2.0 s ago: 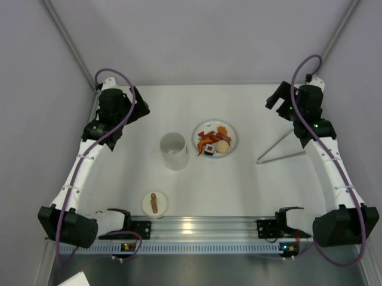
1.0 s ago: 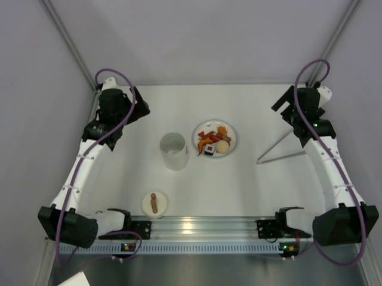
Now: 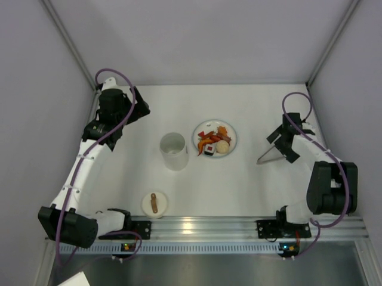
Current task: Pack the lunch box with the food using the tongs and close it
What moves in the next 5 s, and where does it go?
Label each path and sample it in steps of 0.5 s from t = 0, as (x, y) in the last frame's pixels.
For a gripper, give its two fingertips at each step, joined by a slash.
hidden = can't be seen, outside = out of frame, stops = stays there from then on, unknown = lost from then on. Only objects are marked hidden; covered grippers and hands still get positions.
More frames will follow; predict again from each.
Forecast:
metal tongs: (283, 148) (283, 148) (280, 144) (272, 131) (272, 131) (272, 131) (272, 131) (272, 130) (269, 124) (254, 121) (244, 127)
right gripper: (269, 141)/(290, 161) (267, 142)/(287, 163) (266, 143)/(284, 157) (258, 133)/(280, 141) (257, 133)/(282, 142) (255, 134)/(283, 143) (261, 135)/(276, 141) (261, 136)/(278, 142) (257, 133)/(276, 139) (245, 130)/(263, 133) (240, 139)/(255, 138)

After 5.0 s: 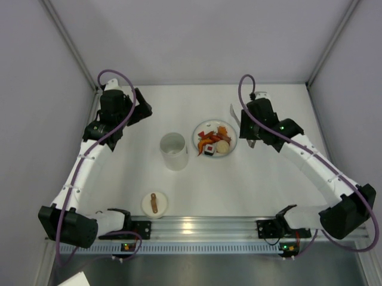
metal tongs: (245, 126) (240, 140) (238, 156) (235, 160) (234, 156) (228, 144) (213, 144) (201, 153) (204, 151) (224, 148) (221, 161)
round beige bun: (223, 147) (223, 147) (223, 147) (223, 147) (223, 142) (213, 128) (189, 126) (174, 141) (174, 155) stops
right gripper: (241, 138)/(255, 137) (239, 153)/(251, 149) (237, 167)/(248, 162) (235, 171)/(245, 165) (234, 167)/(244, 163) (231, 158)/(239, 154) (219, 158)/(226, 151) (208, 167)/(214, 158) (207, 166)/(215, 155) (226, 167)/(236, 159) (220, 174)/(231, 167)

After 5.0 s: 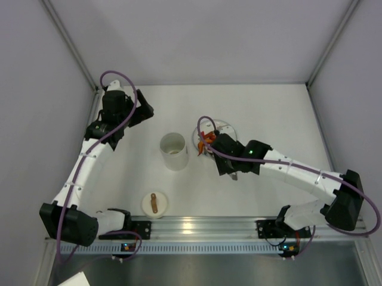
metal tongs: (221, 161) (220, 160) (220, 158) (222, 143) (209, 136) (199, 145) (203, 145) (232, 138) (232, 147) stops
sushi roll piece: (209, 150) (210, 149) (210, 148) (209, 129) (189, 122) hidden hidden hidden hidden hidden hidden
right gripper: (220, 174)/(231, 167) (218, 171)/(229, 165) (219, 170)/(228, 164) (223, 158)/(232, 153) (213, 152)/(221, 144) (203, 161)/(211, 151) (206, 162)/(215, 151) (230, 152)/(243, 147) (230, 160)/(242, 156) stops

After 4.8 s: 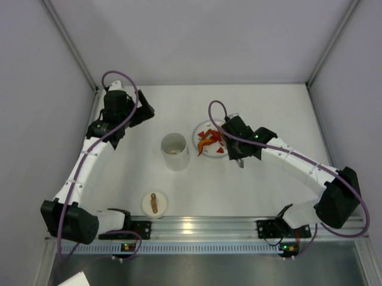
metal tongs: (230, 148) (231, 144) (230, 138) (219, 142) (206, 152) (207, 153) (218, 147) (233, 137) (230, 136) (228, 135) (230, 125)
brown bacon strip: (223, 137) (222, 131) (218, 122) (198, 124) (176, 134) (177, 141) (177, 151) stops
orange fried nugget: (224, 129) (224, 128) (224, 128) hidden hidden hidden hidden (224, 128) (224, 128) (224, 127) (222, 112)
right gripper: (230, 159)/(239, 155) (231, 156)/(240, 153) (232, 152)/(240, 148) (225, 155)/(232, 149) (215, 163)/(220, 156) (214, 165)/(220, 157) (222, 159)/(230, 152) (231, 149)/(244, 146) (226, 148)/(239, 145) (225, 147)/(237, 144) (228, 137)/(239, 135)

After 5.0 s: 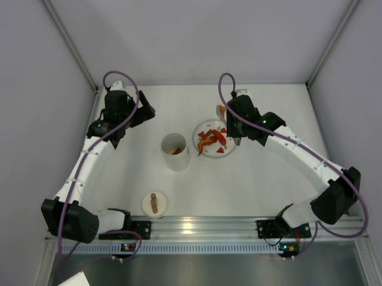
metal tongs: (230, 124) (206, 139) (198, 147) (201, 144) (224, 144) (231, 144) (228, 144) (224, 135) (207, 141) (194, 150) (200, 148)
orange fried nugget: (222, 110) (186, 127) (175, 136) hidden hidden hidden hidden hidden hidden hidden hidden
red sausage: (219, 138) hidden hidden hidden (219, 138) (219, 137) (219, 136) (213, 120) (190, 124) (173, 139) (174, 146)
right gripper: (229, 136)/(239, 134) (210, 153)/(218, 146) (204, 160)/(210, 152) (205, 160)/(213, 149) (224, 157)/(235, 150) (227, 156)/(240, 152) (226, 157)/(236, 152) (225, 149)/(234, 145) (212, 155)/(219, 149) (200, 165)/(207, 156) (205, 164)/(213, 154)

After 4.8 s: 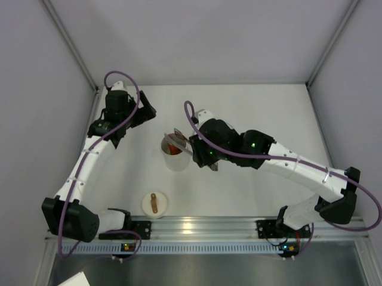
metal tongs: (193, 150) (209, 147) (224, 145) (219, 143) (216, 139) (213, 135) (213, 136) (213, 139) (212, 141) (213, 142) (217, 137)
reddish-brown chicken wing: hidden hidden (208, 135) (208, 135) (207, 134) (206, 133) (205, 133) (204, 133) (202, 133) (201, 135) (204, 133)
right gripper: (199, 166)/(207, 155) (211, 162)/(221, 153) (224, 158)/(236, 152) (217, 154)/(229, 150) (214, 150)/(226, 146) (210, 145)/(223, 142) (210, 146)/(223, 143) (212, 149)/(224, 145) (211, 150)/(222, 146) (212, 150)/(222, 147) (216, 146)/(225, 143)

